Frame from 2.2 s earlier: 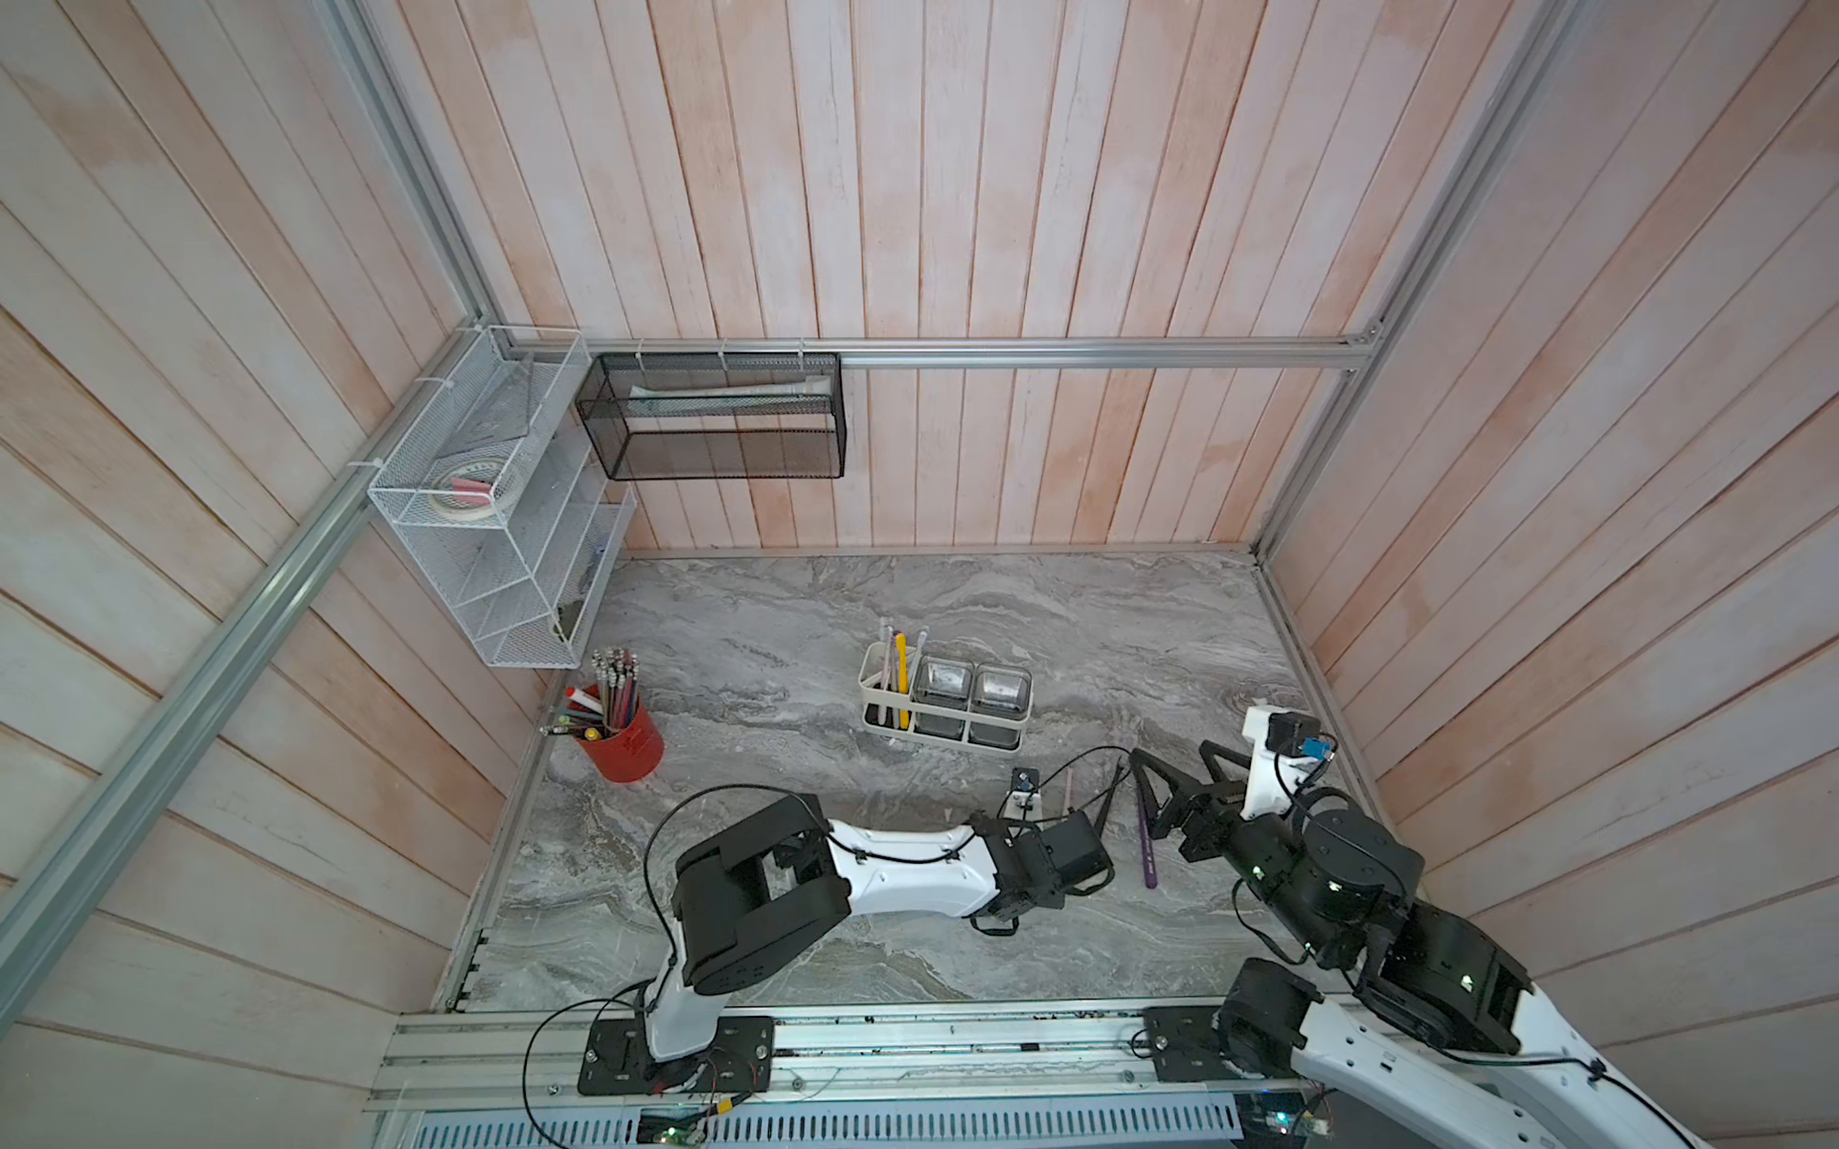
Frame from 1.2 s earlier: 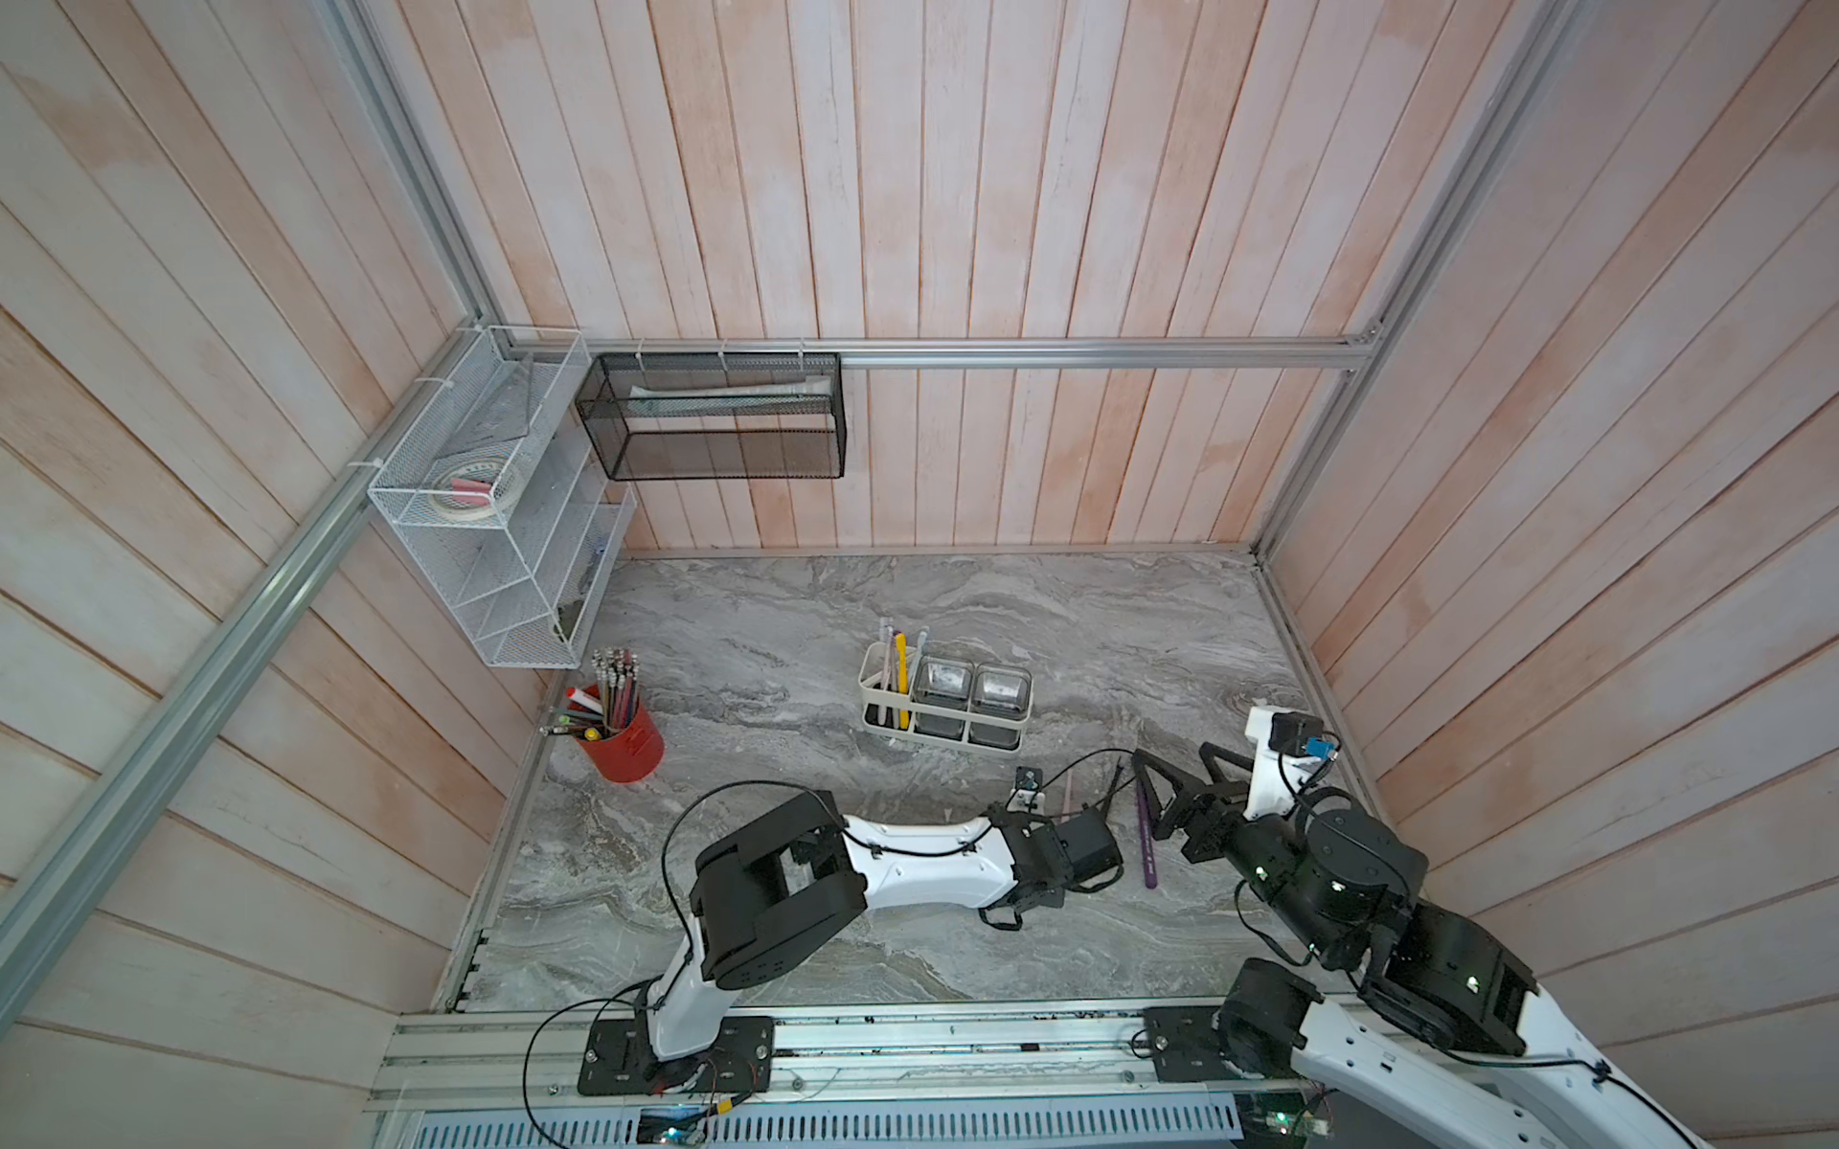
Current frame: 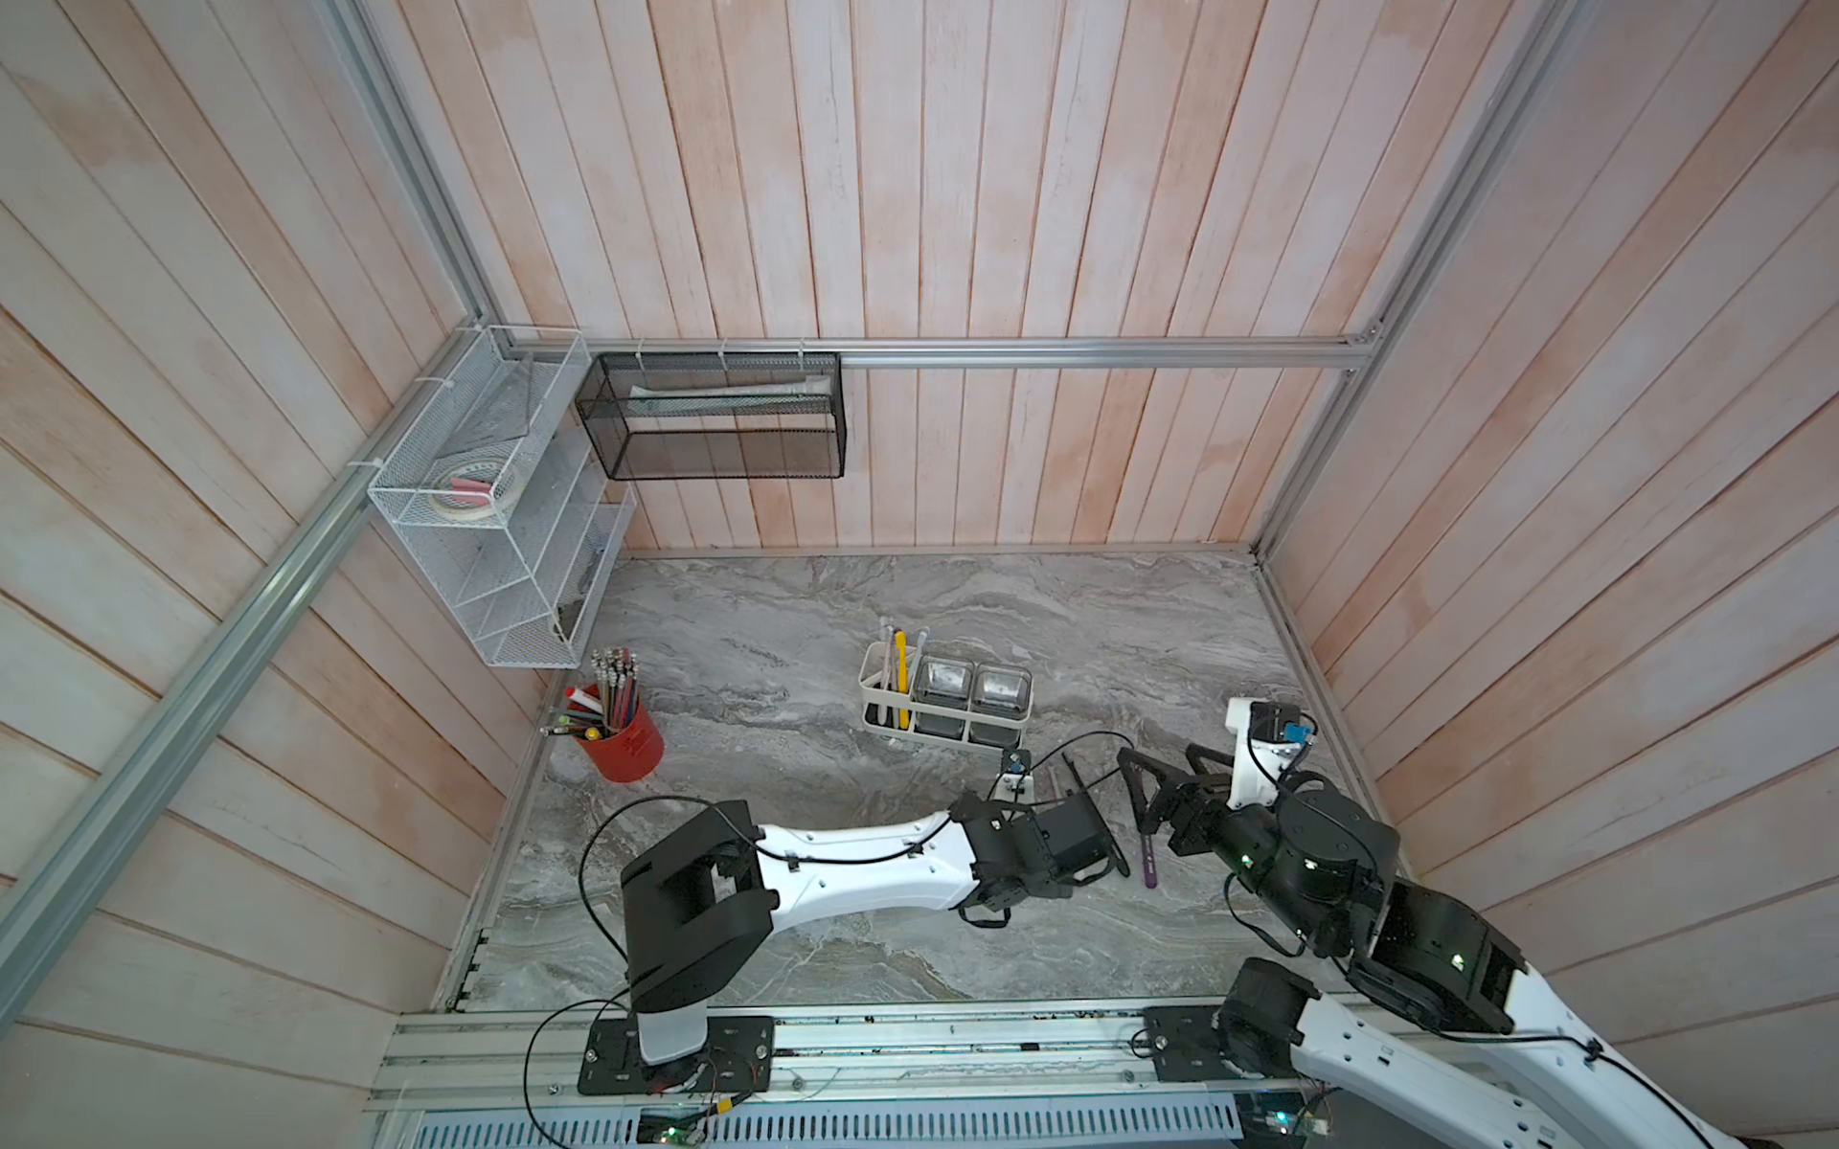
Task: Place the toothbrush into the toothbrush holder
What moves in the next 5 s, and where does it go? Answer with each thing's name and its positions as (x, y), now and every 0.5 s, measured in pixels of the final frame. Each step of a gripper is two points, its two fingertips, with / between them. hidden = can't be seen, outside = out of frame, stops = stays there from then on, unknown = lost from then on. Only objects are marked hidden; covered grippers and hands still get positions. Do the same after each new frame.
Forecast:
robot's left gripper: (985, 849)/(1054, 857) (1004, 850)/(1071, 835) (971, 862)/(1026, 838) (844, 856)/(900, 821) (805, 850)/(864, 813) (806, 844)/(865, 808) (806, 844)/(865, 808) (806, 845)/(865, 809) (810, 844)/(869, 809) stops
robot's right gripper: (1121, 752)/(1186, 749) (1139, 744)/(1204, 742) (1130, 757)/(1199, 757) (1049, 823)/(1107, 811) (1022, 852)/(1070, 829) (1026, 861)/(1066, 842) (1023, 870)/(1059, 852) (1024, 865)/(1052, 851) (1031, 871)/(1051, 861) (1030, 878)/(1041, 872) (1024, 861)/(1033, 855)

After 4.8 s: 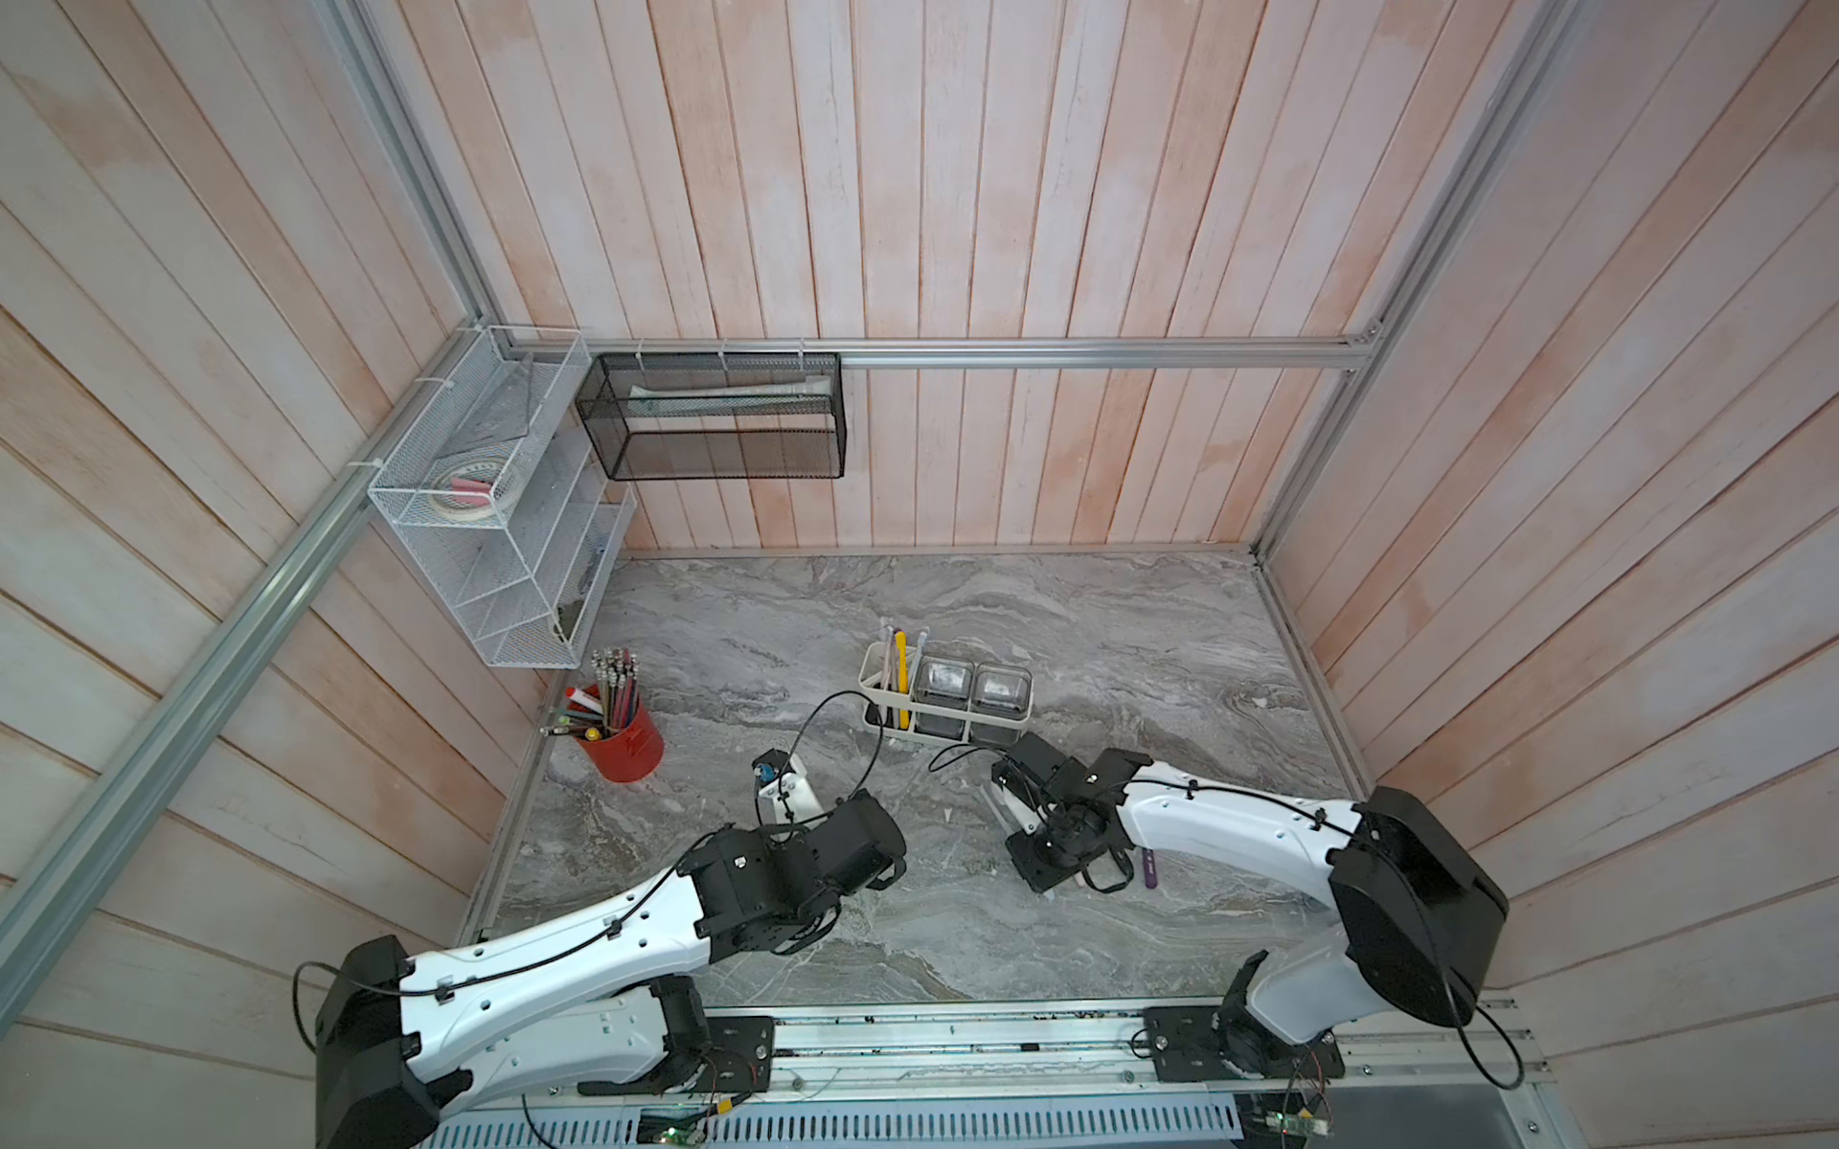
light blue toothbrush: (1020, 836) (1000, 830) (971, 862) (957, 876) (956, 873) (955, 869) (954, 867) (954, 867) (954, 865) (946, 848) (914, 796)
robot's left gripper: (819, 841)/(877, 806) (839, 829)/(895, 786) (876, 808)/(925, 767) (887, 801)/(921, 770) (896, 802)/(918, 782) (901, 795)/(913, 784) (904, 793)/(913, 786) (908, 792)/(912, 788) (909, 793)/(914, 789) (913, 786)/(917, 783) (876, 702)/(881, 700)
robot's right gripper: (1028, 873)/(1038, 867) (1010, 861)/(1019, 855) (980, 889)/(989, 882) (968, 899)/(976, 892) (965, 896)/(974, 889) (965, 891)/(974, 884) (967, 891)/(975, 884) (967, 891)/(976, 884) (969, 892)/(977, 885) (960, 893)/(989, 872) (994, 840)/(1037, 806)

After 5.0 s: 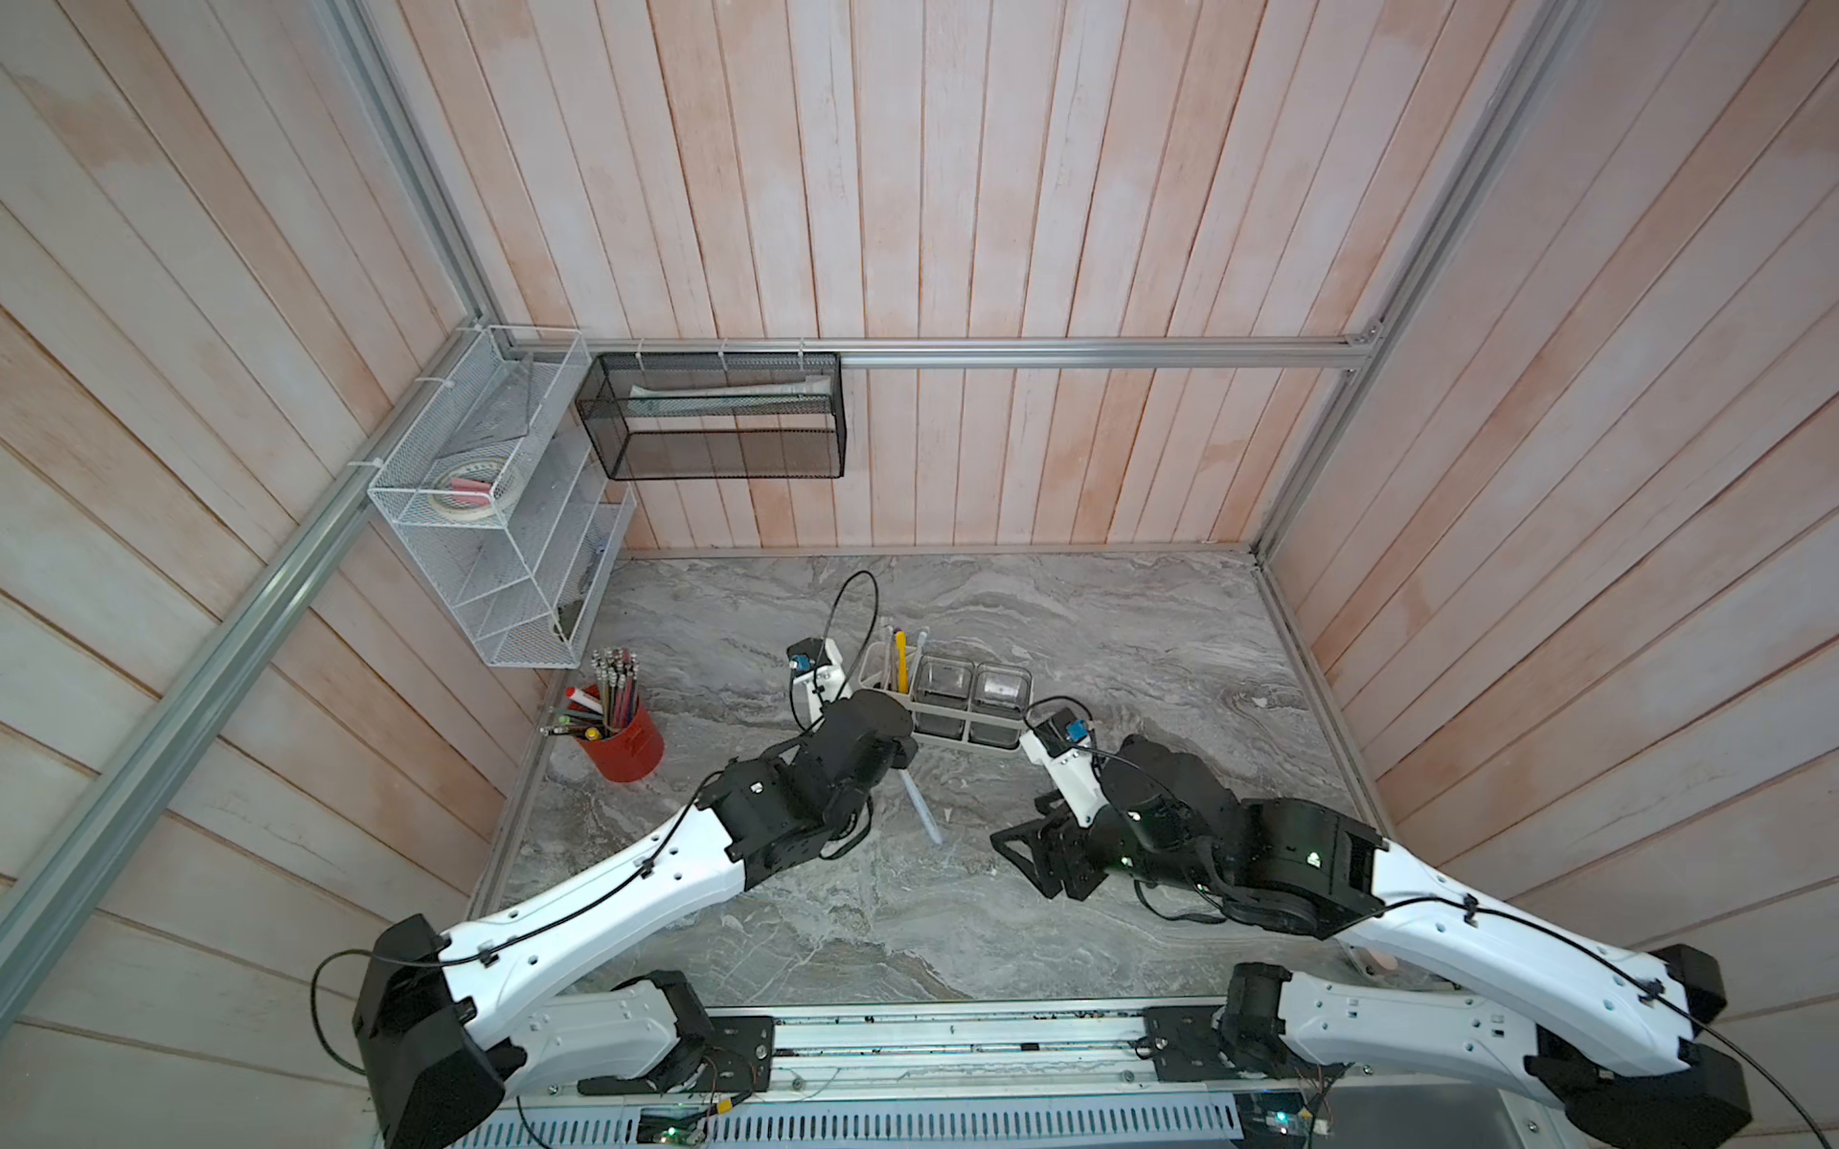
robot's left gripper: (876, 702)/(881, 700) (851, 597)/(857, 597) (836, 578)/(841, 578) (850, 581)/(855, 581) (857, 583)/(861, 583) (860, 590)/(864, 589) (870, 597)/(875, 597) (878, 609)/(882, 609) (881, 620)/(886, 620) (888, 627)/(892, 627) (884, 635)/(888, 635)
robot's right gripper: (994, 840)/(1036, 806) (1008, 839)/(1067, 793) (1016, 823)/(1078, 778) (1008, 808)/(1067, 766) (1000, 811)/(1056, 768) (991, 811)/(1045, 768) (984, 813)/(1035, 771) stops

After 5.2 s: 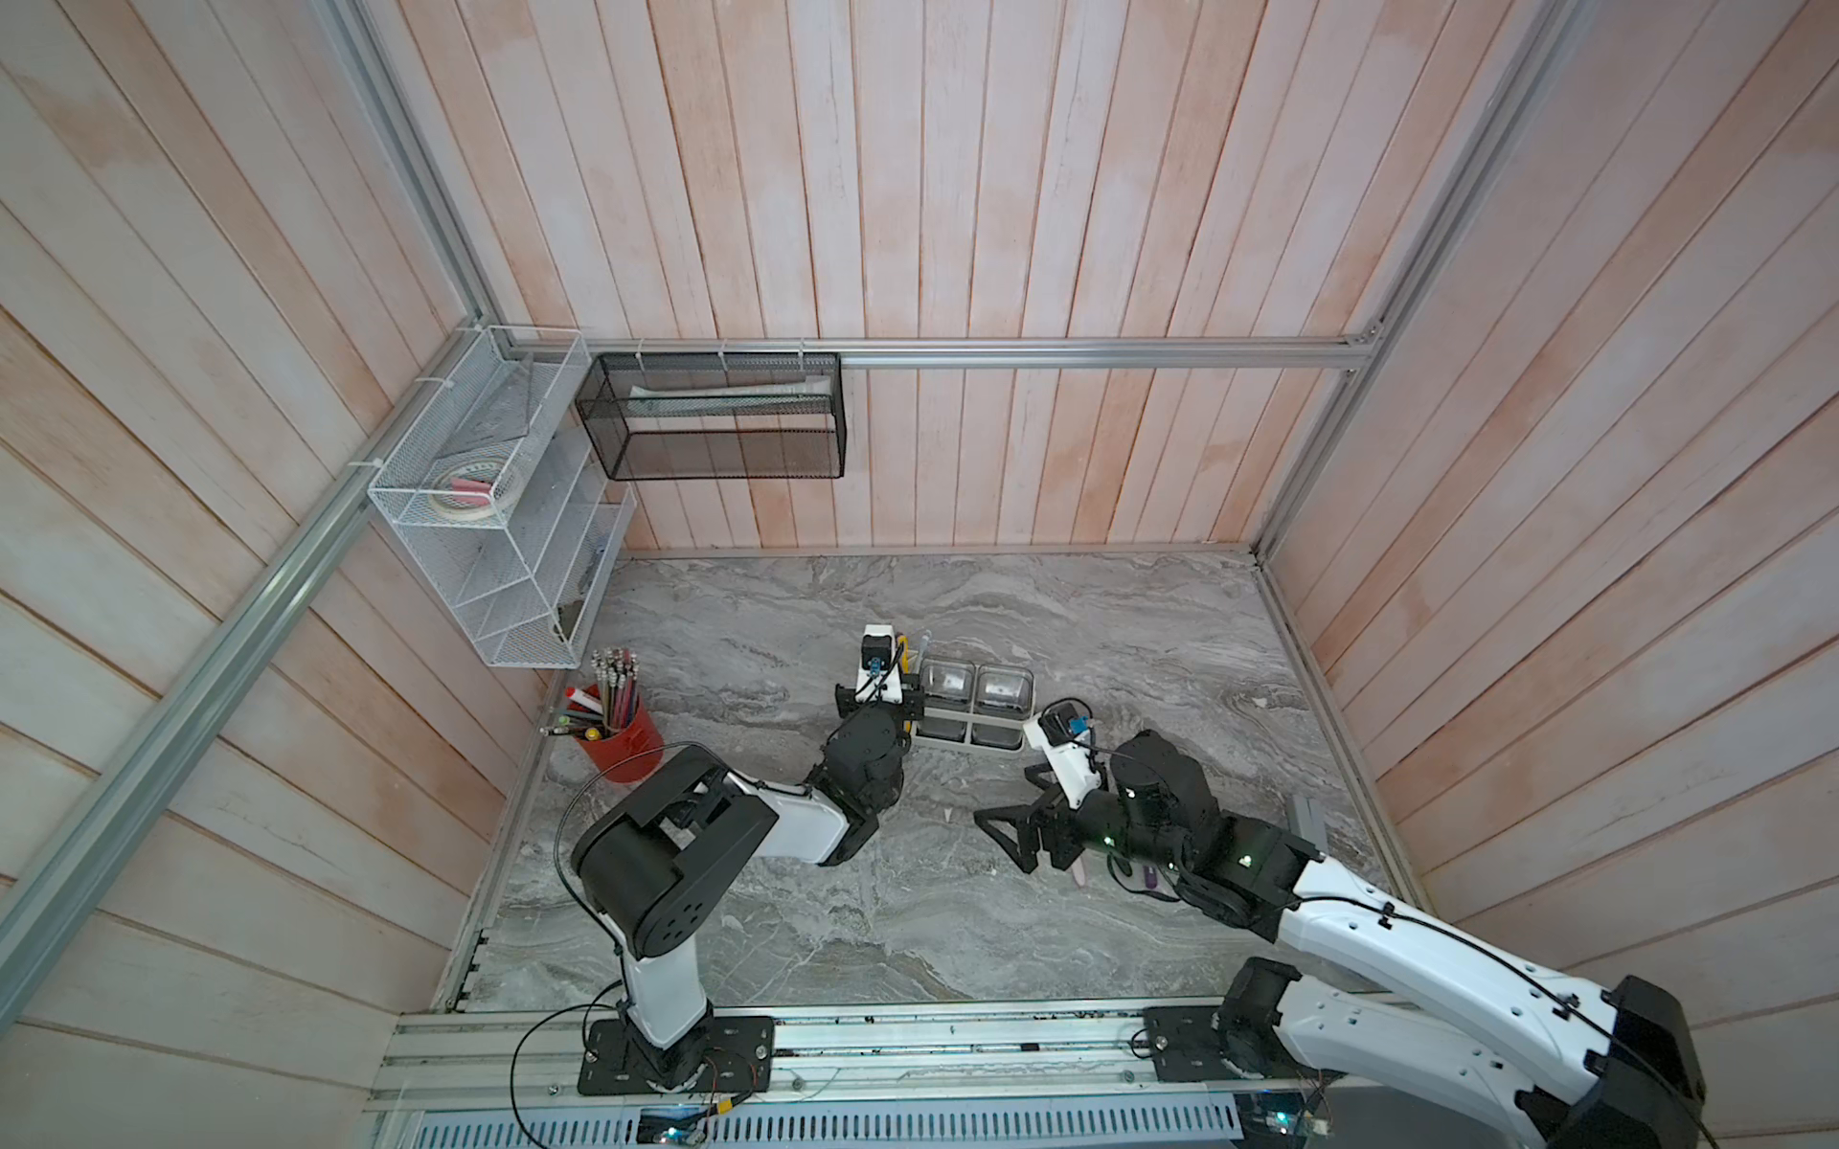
robot's left gripper: (885, 637)/(889, 637) (889, 643)/(893, 644) (885, 647)/(900, 648) (876, 647)/(912, 650) (873, 633)/(923, 638) (873, 605)/(931, 611) (854, 578)/(920, 582) (807, 660)/(871, 649) (788, 737)/(855, 719) stops
robot's right gripper: (977, 816)/(1025, 775) (977, 819)/(1025, 778) (976, 820)/(1022, 779) (976, 821)/(1022, 780) (977, 820)/(1023, 779) (987, 807)/(1034, 767) (1036, 760)/(1095, 753) (1050, 765)/(1095, 765) (1038, 794)/(1073, 791) (1042, 811)/(1070, 808) (1051, 817)/(1070, 815)

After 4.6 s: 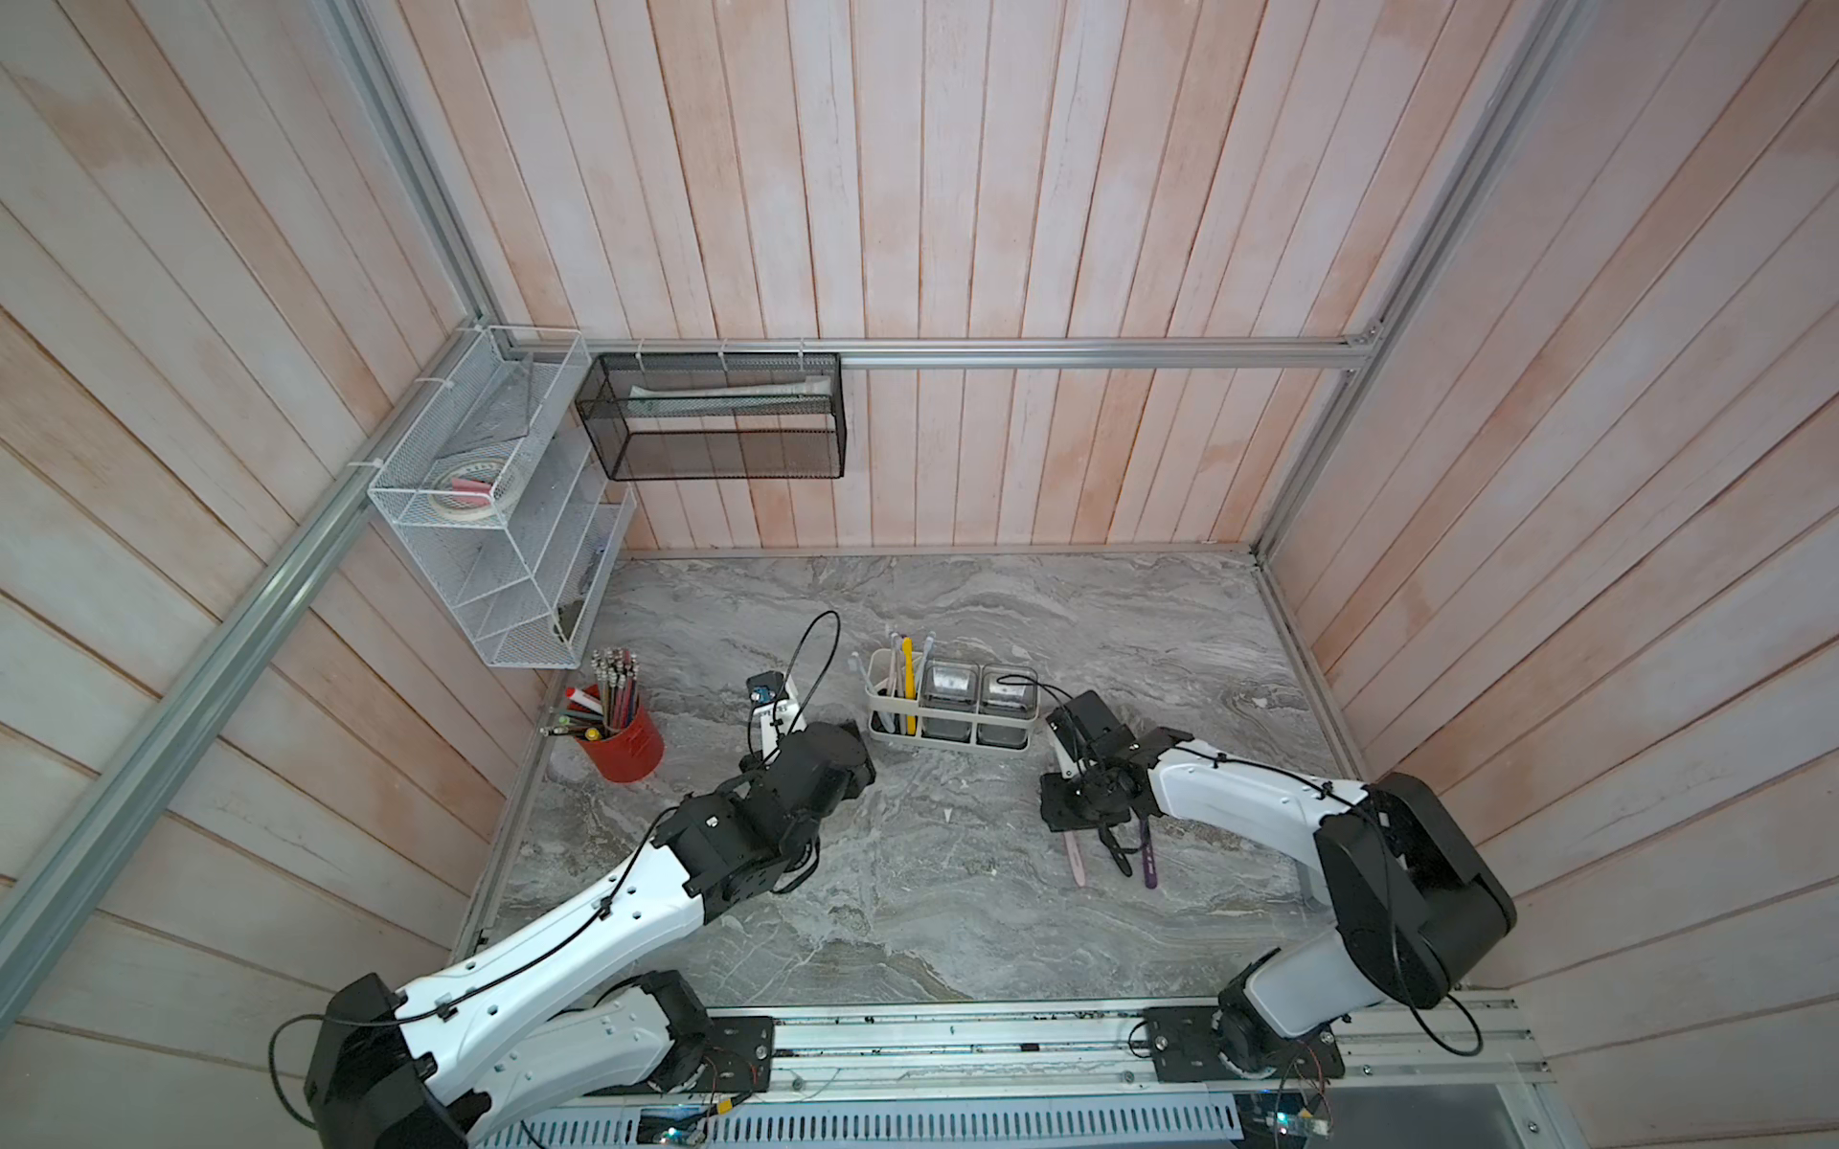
pink toothbrush: (1066, 822) (1066, 822) (1066, 822) (1047, 835) (984, 860) (949, 873) (937, 875) (925, 876) stops
robot's left gripper: (790, 746)/(855, 726) (794, 748)/(859, 729) (796, 749)/(860, 730) (817, 762)/(877, 740) (844, 768)/(890, 742) (856, 784)/(894, 758) (858, 795)/(886, 776) stops
robot's right gripper: (1043, 815)/(1071, 812) (1054, 817)/(1068, 816) (1058, 817)/(1065, 816) (1042, 829)/(1048, 828) (971, 849)/(977, 847) (933, 866)/(939, 863) (924, 856)/(930, 852) (908, 867)/(915, 862) stops

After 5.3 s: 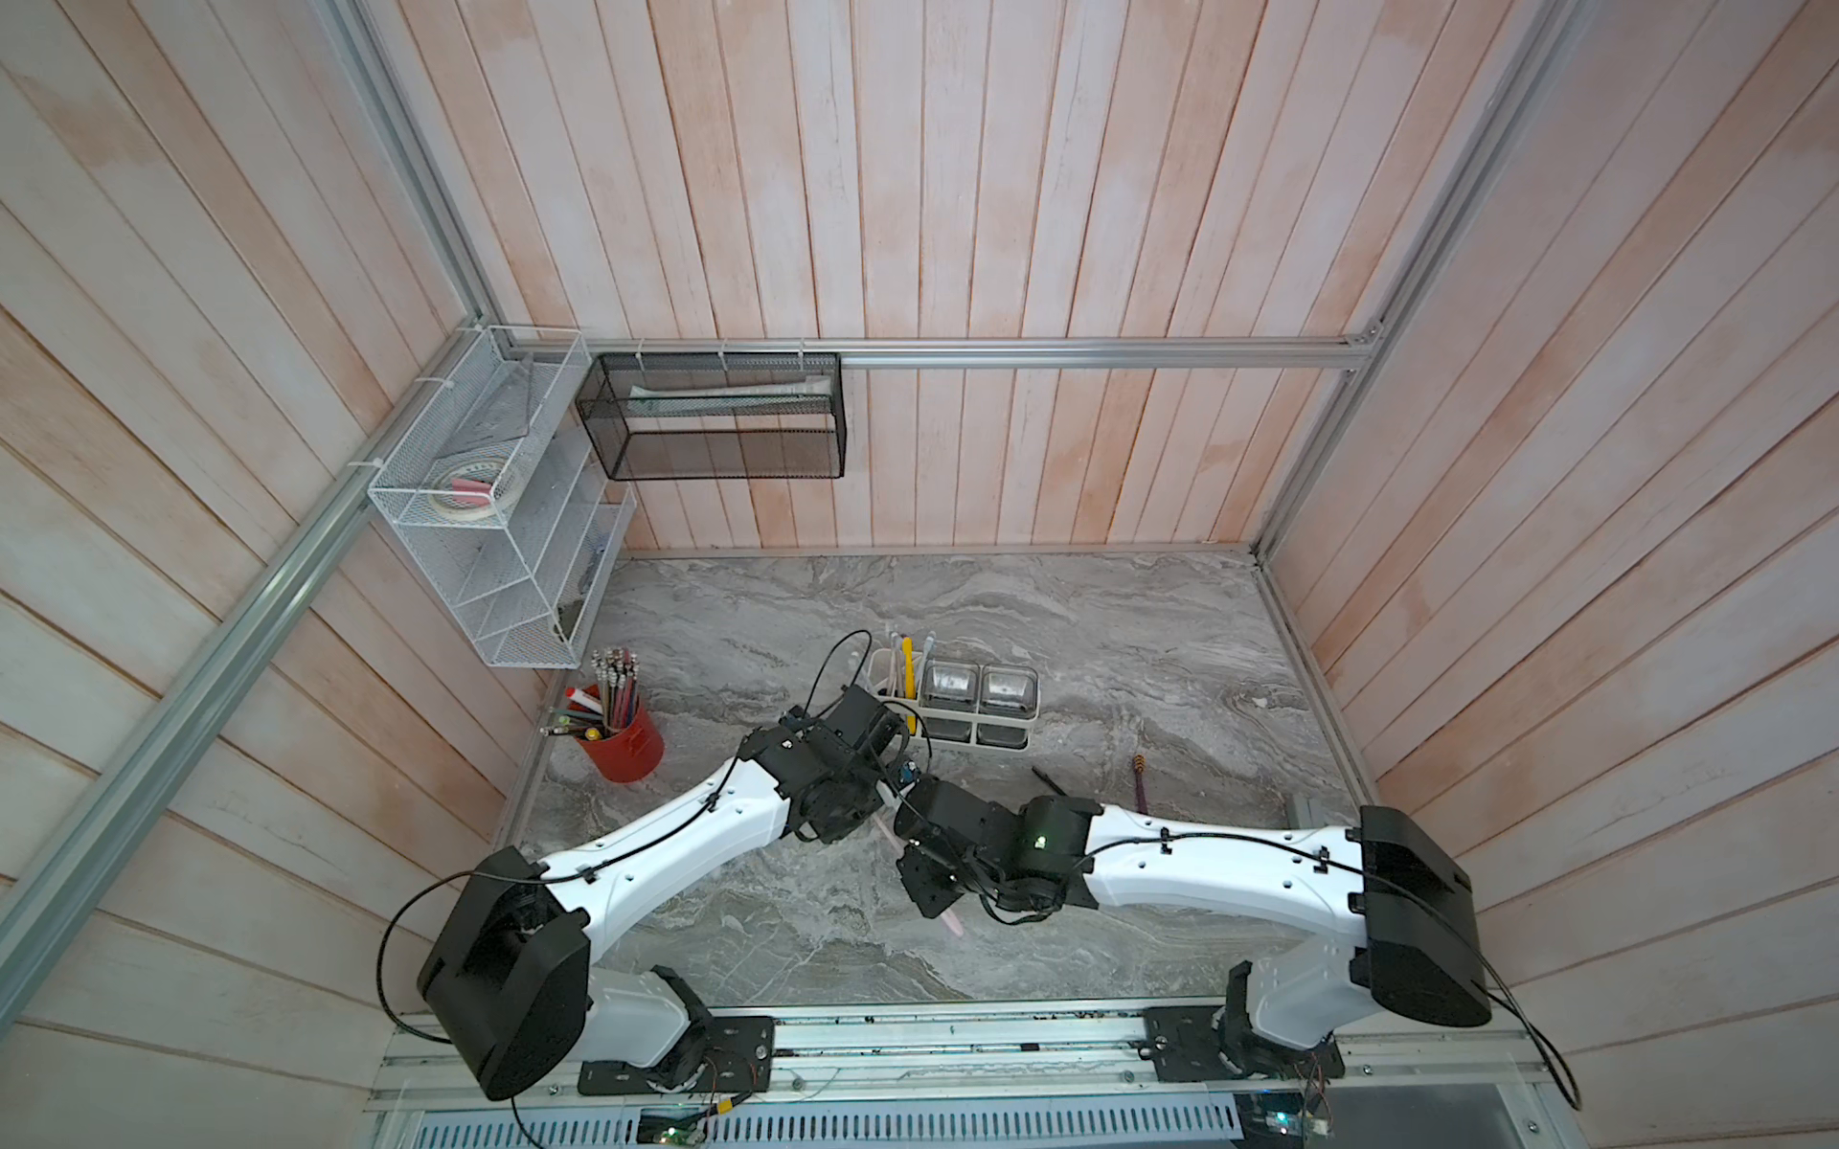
pink toothbrush: (917, 873) (917, 873) (917, 870) (899, 796) (879, 710) (859, 623) hidden hidden hidden hidden hidden
robot's left gripper: (865, 801)/(872, 794) (865, 798)/(870, 794) (866, 797)/(870, 793) (857, 784)/(862, 781) (825, 639)/(830, 637) (816, 514)/(823, 513) (859, 500)/(865, 500) (868, 520)/(874, 520) (868, 550)/(874, 550) (869, 577)/(875, 577) (875, 588)/(881, 587)
robot's right gripper: (906, 864)/(912, 859) (904, 863)/(911, 858) (902, 869)/(929, 849) (925, 832)/(976, 795) (990, 819)/(1053, 776) (998, 814)/(1062, 772) (996, 820)/(1060, 777) (992, 822)/(1055, 778) (987, 822)/(1050, 779) stops

